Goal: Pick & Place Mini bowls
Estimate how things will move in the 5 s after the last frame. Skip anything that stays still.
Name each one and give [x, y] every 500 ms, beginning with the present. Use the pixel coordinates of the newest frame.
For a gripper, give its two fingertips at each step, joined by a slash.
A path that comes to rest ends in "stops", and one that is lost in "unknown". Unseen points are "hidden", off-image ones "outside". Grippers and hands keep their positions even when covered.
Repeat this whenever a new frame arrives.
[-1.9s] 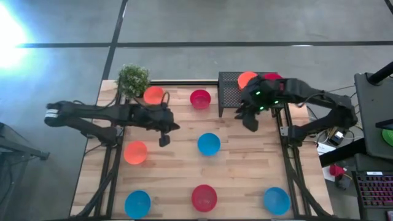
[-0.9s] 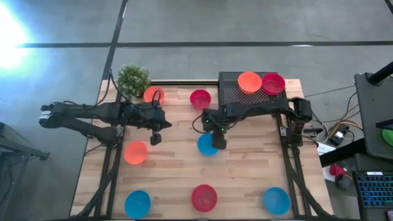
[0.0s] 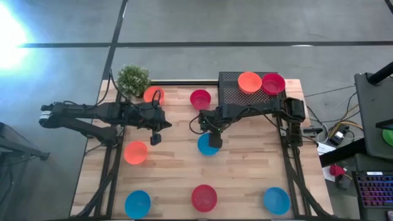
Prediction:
blue mini bowl: [209, 144] [211, 146] [212, 127] [214, 101] [219, 94] [224, 87] [227, 83] stops
robot's right gripper: [211, 137]/[211, 132] [211, 139]/[211, 138] [212, 129]/[212, 129] [222, 89]/[222, 89] [232, 78]/[232, 78] [231, 76]/[231, 76] [228, 76]/[228, 76] [231, 75]/[231, 75] [230, 77]/[231, 73] [234, 75]/[235, 71] [236, 71]/[237, 67]

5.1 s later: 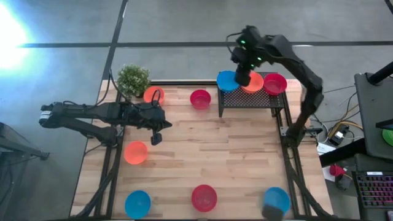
orange mini bowl: [136, 152] [136, 152] [136, 152] [136, 152] [136, 152] [137, 152] [137, 152] [141, 148] [155, 135] [165, 125] [174, 115]
robot's left gripper: [172, 125]/[172, 125] [171, 125]/[171, 125] [167, 129]/[167, 129] [149, 139]/[151, 141] [142, 147]/[145, 149] [147, 152]/[150, 154] [148, 153]/[151, 154] [149, 153]/[150, 154] [161, 144]/[161, 144] [168, 135]/[168, 135] [174, 120]/[174, 120]
robot's right gripper: [236, 72]/[238, 67] [245, 85]/[245, 83] [242, 100]/[242, 100] [241, 100]/[241, 99] [241, 99]/[241, 99] [241, 99]/[241, 99] [241, 99]/[241, 99] [241, 99]/[241, 99] [239, 98]/[239, 98] [231, 100]/[231, 100] [215, 105]/[215, 105]

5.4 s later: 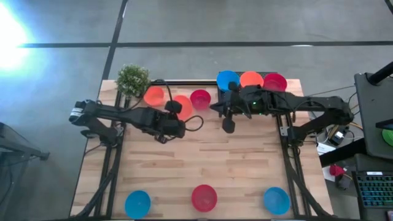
orange mini bowl: [181, 108] [184, 106] [185, 102] [186, 102] [187, 103] [188, 103] [189, 105] [191, 105] [199, 100] [214, 88] [237, 75]
robot's left gripper: [175, 119]/[175, 119] [177, 115]/[177, 115] [176, 108]/[176, 108] [177, 109]/[177, 109] [179, 110]/[179, 110] [179, 110]/[179, 110] [182, 111]/[181, 112] [183, 110]/[181, 113] [187, 110]/[186, 114] [186, 105]/[186, 110] [183, 101]/[185, 106]
robot's right gripper: [210, 107]/[210, 107] [204, 112]/[204, 109] [200, 105]/[202, 100] [197, 101]/[200, 97] [195, 100]/[198, 96] [196, 96]/[197, 96] [196, 97]/[196, 97] [198, 97]/[198, 97] [204, 91]/[204, 91] [221, 78]/[221, 78] [247, 66]/[247, 66]

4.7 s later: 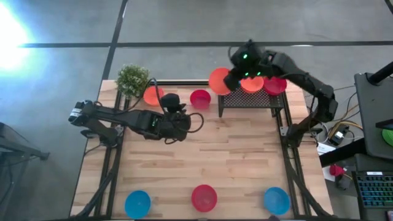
orange mini bowl: [221, 82] [247, 71] [249, 74] [251, 77] [251, 78] stops
robot's left gripper: [185, 103]/[185, 108] [184, 101]/[186, 106] [184, 101]/[186, 106] [184, 101]/[186, 106] [184, 101]/[186, 106] [184, 101]/[186, 106] [184, 101]/[186, 106] [184, 101]/[186, 106] [184, 100]/[186, 105] [184, 100]/[185, 105] [181, 96]/[184, 101]
robot's right gripper: [230, 72]/[230, 72] [253, 64]/[253, 64] [256, 69]/[256, 69] [257, 70]/[257, 70] [257, 70]/[257, 70] [255, 71]/[258, 69] [259, 66]/[261, 65] [259, 67]/[259, 67] [258, 71]/[258, 71] [259, 68]/[259, 68] [267, 66]/[267, 66]

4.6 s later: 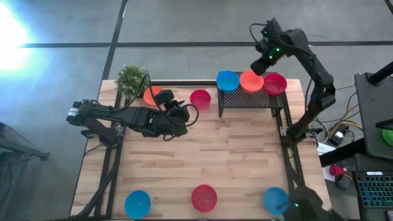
orange mini bowl: [154, 96] hidden hidden [154, 96] [154, 96] [155, 96] [155, 96] [156, 97] [158, 98] [159, 99] [165, 101]
robot's left gripper: [184, 100]/[185, 105] [180, 95]/[182, 99] [167, 87]/[171, 91] [158, 95]/[162, 97] [157, 97]/[161, 98] [159, 97]/[163, 99] [159, 98]/[162, 100] [159, 101]/[162, 103] [161, 102]/[162, 103] [164, 103]/[164, 103] [173, 106]/[173, 106]
robot's right gripper: [260, 67]/[260, 67] [268, 67]/[268, 67] [266, 81]/[266, 81] [263, 86]/[263, 86] stops

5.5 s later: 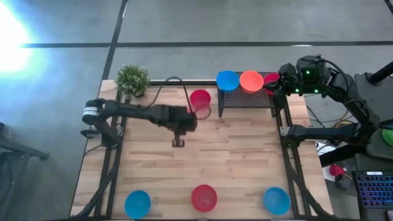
orange mini bowl: [181, 115] [196, 124] [202, 130] [208, 136] stops
robot's left gripper: [185, 130]/[185, 130] [192, 137]/[192, 137] [198, 144]/[198, 144] [206, 149]/[206, 149] [206, 149]/[205, 150] [206, 145]/[205, 148] [204, 134]/[203, 138] [189, 107]/[189, 109] [172, 97]/[172, 97] [170, 97]/[170, 97] [169, 98]/[169, 98]
robot's right gripper: [263, 87]/[263, 87] [260, 92]/[260, 92] [259, 91]/[259, 91] [260, 91]/[260, 91] [260, 91]/[260, 91] [260, 91]/[260, 91] [259, 92]/[259, 92] [245, 114]/[245, 114] [228, 129]/[228, 129] [216, 134]/[219, 131] [215, 133]/[217, 129]

